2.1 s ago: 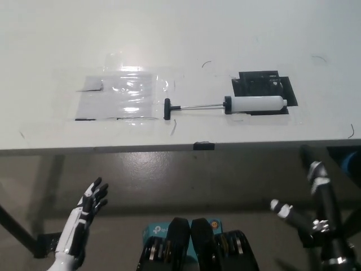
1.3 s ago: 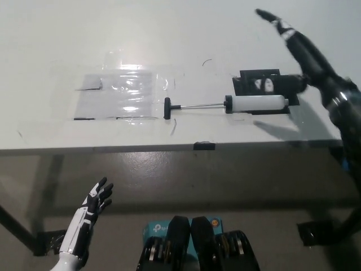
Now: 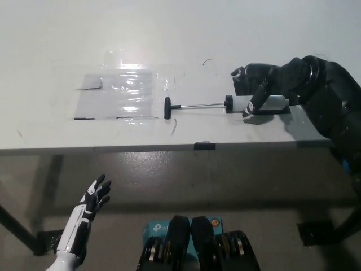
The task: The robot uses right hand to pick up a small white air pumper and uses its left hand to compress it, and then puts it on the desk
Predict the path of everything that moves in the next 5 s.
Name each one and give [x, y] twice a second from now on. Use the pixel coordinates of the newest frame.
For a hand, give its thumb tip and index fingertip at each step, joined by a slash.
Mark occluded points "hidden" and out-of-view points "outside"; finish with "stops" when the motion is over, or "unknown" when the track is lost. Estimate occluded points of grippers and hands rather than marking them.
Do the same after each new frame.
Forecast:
small white air pump with black T-handle: [228, 106] [228, 106] [228, 103] [227, 94] [222, 81] [216, 67] [208, 67] [192, 83] [185, 94] [184, 98] [186, 99]
left robot hand: [92, 195]/[103, 176] [90, 195]/[100, 175] [88, 195]/[98, 175] [83, 193]/[94, 173] [76, 190]/[89, 169] [68, 188]/[83, 164] [31, 170]/[51, 122] [9, 100]/[29, 55] [40, 48]/[59, 22] [81, 43]/[97, 22] [95, 43]/[110, 20]
right robot hand: [244, 116]/[232, 74] [248, 126]/[233, 86] [248, 118]/[235, 86] [244, 106]/[235, 82] [241, 97]/[234, 73] [242, 85]/[234, 61] [238, 88]/[225, 54] [226, 101]/[207, 64] [221, 109]/[199, 76] [220, 112]/[198, 79] [217, 114]/[195, 83]

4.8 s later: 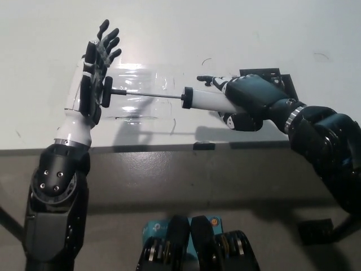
small white air pump with black T-handle: [186, 98] [184, 100] [178, 98] [190, 97] [202, 89] [238, 79] [257, 76] [256, 93] stops
left robot hand: [92, 43]/[107, 21] [100, 44]/[116, 20] [112, 45]/[125, 25] [134, 48]/[143, 34] [65, 41]/[78, 20] [20, 105]/[39, 62] [27, 189]/[53, 141] [25, 199]/[50, 154] [25, 186]/[51, 141] [29, 177]/[54, 136] [34, 174]/[57, 137]
right robot hand: [220, 113]/[197, 78] [210, 114]/[187, 88] [191, 111]/[166, 81] [200, 107]/[184, 85] [212, 102]/[191, 78] [245, 92]/[229, 66] [263, 90]/[250, 60] [256, 111]/[241, 71] [241, 53]/[257, 0] [246, 138]/[269, 56] [246, 182]/[281, 107]

